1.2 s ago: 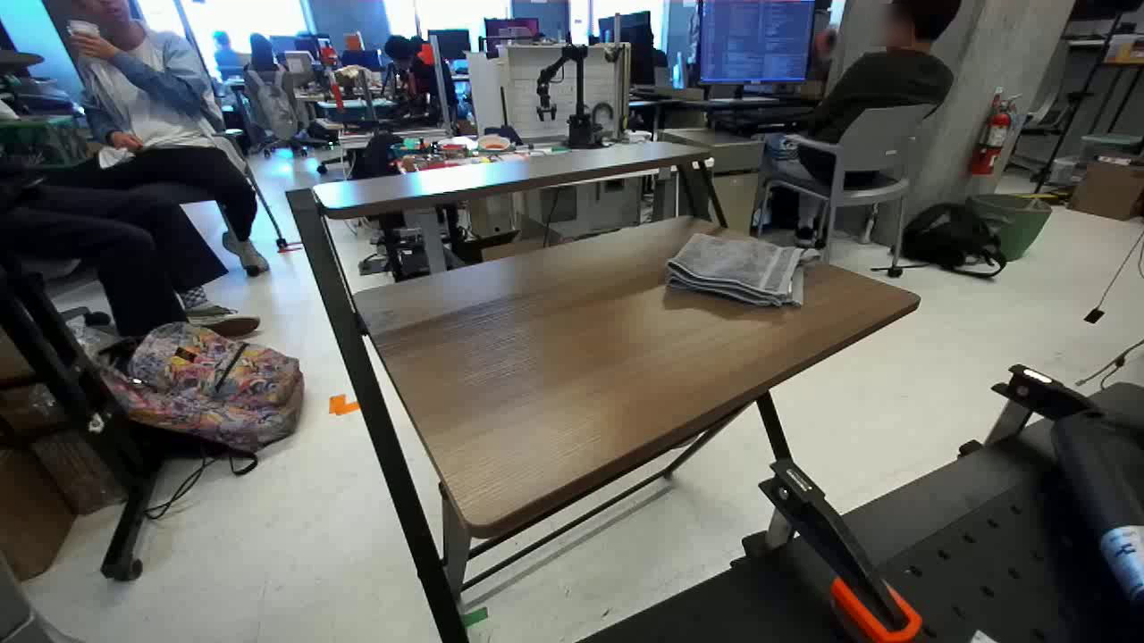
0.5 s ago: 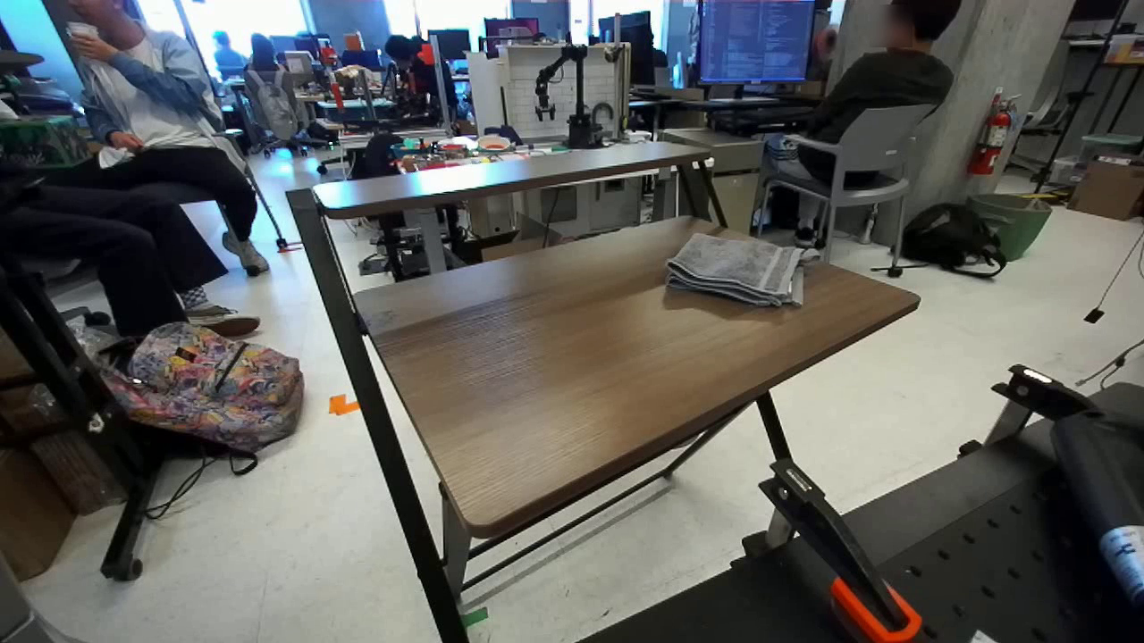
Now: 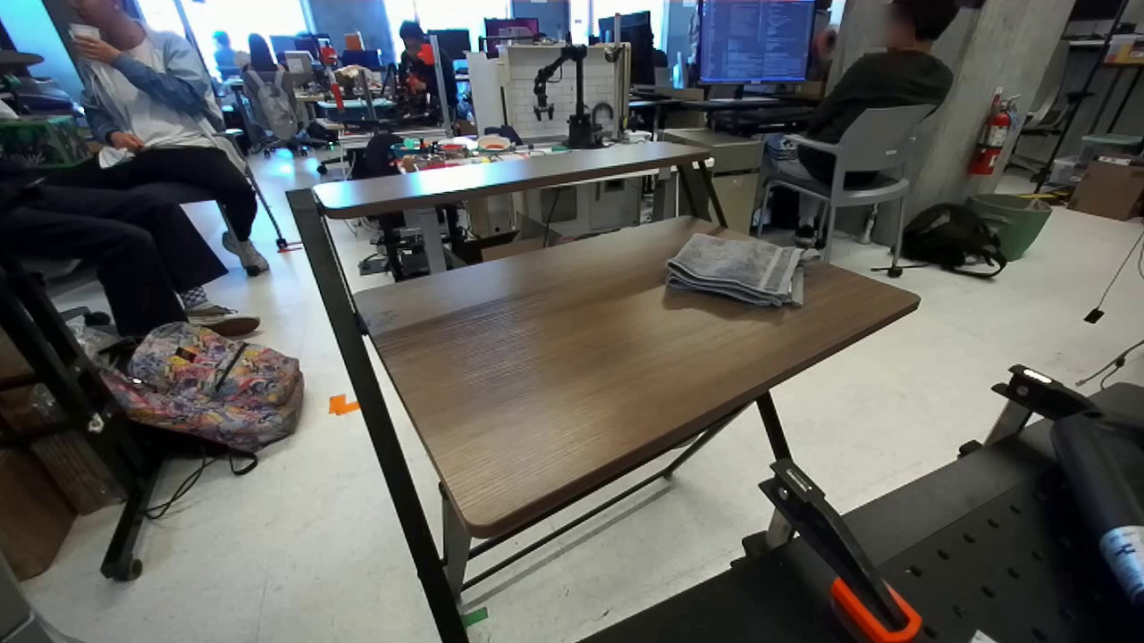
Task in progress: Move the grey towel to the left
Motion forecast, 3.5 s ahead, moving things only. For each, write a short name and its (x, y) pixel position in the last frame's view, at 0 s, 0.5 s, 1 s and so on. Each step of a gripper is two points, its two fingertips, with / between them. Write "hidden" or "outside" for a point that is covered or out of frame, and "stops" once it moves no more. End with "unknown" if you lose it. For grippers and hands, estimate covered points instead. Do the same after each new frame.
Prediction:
grey folded towel: (735, 270) (735, 270) (735, 270) (735, 270) (735, 270) (732, 271) (724, 273) (675, 285)
gripper: (965, 6)/outside (844, 114)/(759, 101) (793, 190)/(721, 177) (779, 219)/(718, 207) (766, 246)/(713, 233) (742, 264)/(692, 253) (724, 270)/(673, 263) (676, 282)/(623, 277)

